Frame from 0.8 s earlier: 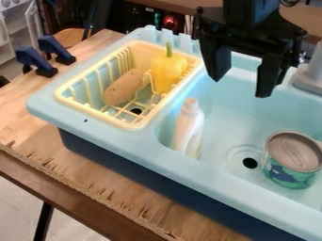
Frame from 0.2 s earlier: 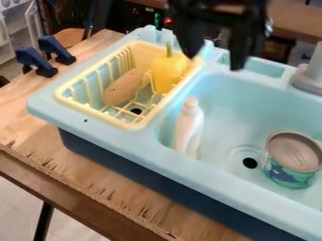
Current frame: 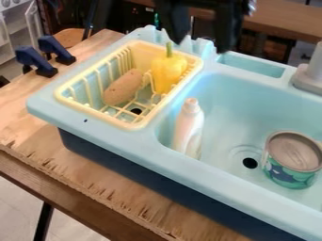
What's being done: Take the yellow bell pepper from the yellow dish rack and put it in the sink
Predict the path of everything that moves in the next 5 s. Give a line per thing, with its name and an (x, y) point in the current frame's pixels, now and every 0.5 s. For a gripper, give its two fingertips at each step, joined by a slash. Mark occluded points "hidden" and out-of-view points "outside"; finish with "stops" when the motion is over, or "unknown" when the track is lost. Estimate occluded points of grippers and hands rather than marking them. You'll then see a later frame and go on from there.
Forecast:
yellow bell pepper: (168, 71) (168, 71) (168, 71) (168, 71) (168, 71) (167, 71) (183, 57) (226, 42) (248, 92) (247, 122) (248, 125)
black robot gripper: (178, 42)/(223, 52) (155, 22)/(194, 27) (144, 15)/(176, 18) (151, 30)/(174, 33) (157, 46)/(172, 48) (159, 52)/(168, 53) (178, 37)/(184, 38) (225, 18)/(231, 20) (250, 69)/(256, 71) (249, 102)/(256, 104) (245, 103)/(257, 106)

